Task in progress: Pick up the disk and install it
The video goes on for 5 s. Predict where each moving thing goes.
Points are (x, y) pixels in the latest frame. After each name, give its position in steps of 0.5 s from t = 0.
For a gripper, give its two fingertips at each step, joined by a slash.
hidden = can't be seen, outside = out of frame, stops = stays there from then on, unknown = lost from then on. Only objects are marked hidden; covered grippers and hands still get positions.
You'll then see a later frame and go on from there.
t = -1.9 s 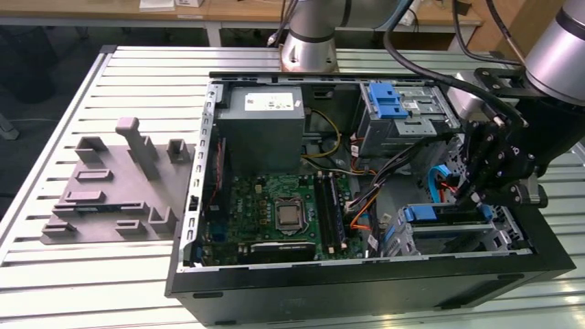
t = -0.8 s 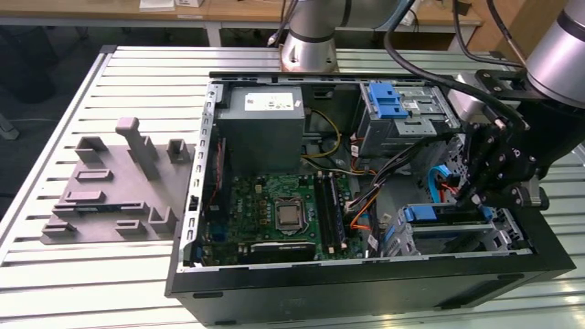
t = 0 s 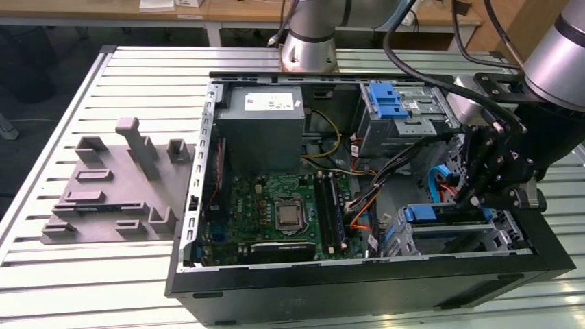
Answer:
gripper: (461, 203)/(463, 208) (461, 203)/(463, 208) (460, 202)/(463, 209) (463, 197)/(468, 207) (466, 201)/(466, 202) (466, 201)/(466, 201) (466, 201)/(466, 201) (466, 201)/(466, 201) (463, 201)/(463, 201) (465, 199)/(465, 199) (470, 193)/(470, 194)

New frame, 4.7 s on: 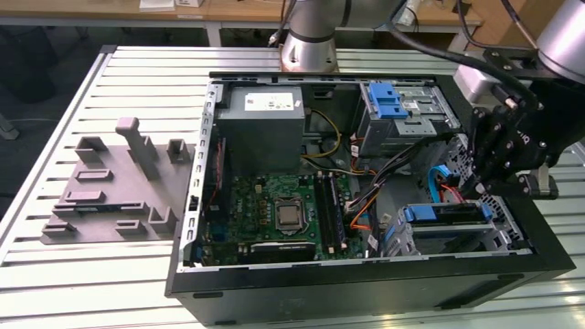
gripper: (467, 196)/(467, 196) (469, 193)/(469, 194) (460, 194)/(460, 194) (462, 189)/(462, 189) (463, 184)/(464, 185) (460, 180)/(460, 180) (457, 175)/(458, 176) (454, 172)/(458, 180) (452, 173)/(457, 183) stops

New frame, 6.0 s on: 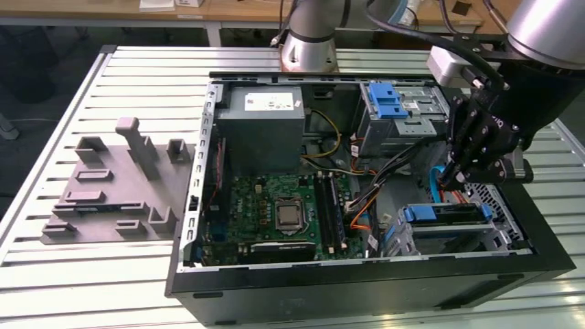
gripper: (447, 181)/(450, 188) (446, 184)/(448, 188) (445, 185)/(447, 189) (445, 185)/(447, 189) (446, 185)/(448, 189) (447, 186)/(449, 190) (448, 187)/(449, 191) (449, 192)/(450, 197) (449, 197)/(450, 201) stops

